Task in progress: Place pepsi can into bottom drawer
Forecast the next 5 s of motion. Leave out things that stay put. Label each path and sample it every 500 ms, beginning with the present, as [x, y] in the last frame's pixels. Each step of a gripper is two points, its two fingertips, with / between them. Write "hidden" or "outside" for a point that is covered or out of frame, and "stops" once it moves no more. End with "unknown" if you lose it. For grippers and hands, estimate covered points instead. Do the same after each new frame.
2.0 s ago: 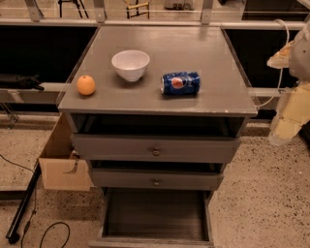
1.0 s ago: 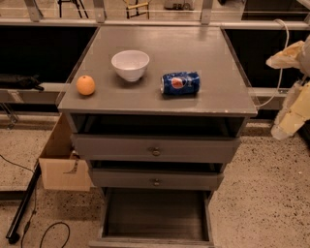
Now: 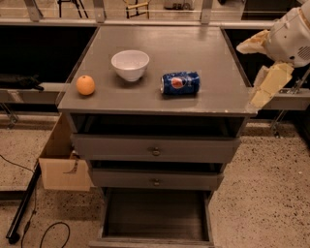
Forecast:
robot gripper: [250, 109]/[238, 48] [236, 97]/[238, 46] [229, 94]/[235, 48] [227, 95]/[231, 53] [218, 91]/[219, 56] [204, 82]/[206, 49] [196, 79]/[199, 48] [192, 83]/[197, 50] [193, 86]/[199, 54] [196, 90]/[202, 59] [199, 93]/[206, 64]

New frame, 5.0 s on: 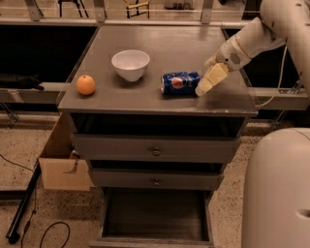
blue pepsi can: [181, 83] [181, 83] [181, 83] [180, 83] [177, 81] [175, 79] [174, 79] [179, 77] [191, 78] [200, 86] [202, 99]
robot gripper: [199, 93]/[206, 64] [195, 93]/[202, 65] [181, 90]/[189, 62] [182, 89]/[189, 66] [181, 88]/[186, 69] [181, 87]/[186, 70] [182, 86]/[186, 70] [187, 85]/[191, 69] [199, 88]/[204, 71] [209, 96]/[214, 78] [211, 110]/[217, 91]

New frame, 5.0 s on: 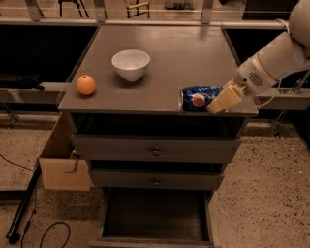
blue pepsi can: [202, 99] [208, 116] [210, 148] [206, 165] [208, 171] [203, 197] [193, 214] [186, 218] [186, 220] [184, 220] [179, 213]
robot gripper: [211, 110]/[217, 91] [217, 128]/[223, 110] [218, 162]/[225, 145] [215, 180]/[221, 163] [216, 186]/[223, 169] [210, 213]/[218, 196] [200, 230]/[207, 213] [192, 233]/[200, 217] [191, 234]/[199, 220] [189, 233]/[196, 219] [184, 224]/[190, 213]

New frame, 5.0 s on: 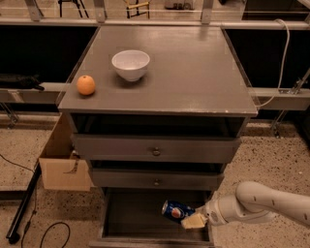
blue pepsi can: [179, 213] [184, 214] [184, 214] [182, 214] [177, 217] [171, 220] [169, 220] [165, 217] stops
robot gripper: [184, 224]/[190, 213] [188, 226]/[195, 214] [188, 226]/[195, 215] [186, 225]/[192, 214] [180, 227]/[186, 217] [175, 230]/[180, 219] [172, 230]/[178, 219] [169, 226]/[174, 216] [170, 225]/[175, 213] [170, 224]/[176, 210] [170, 224]/[177, 208]

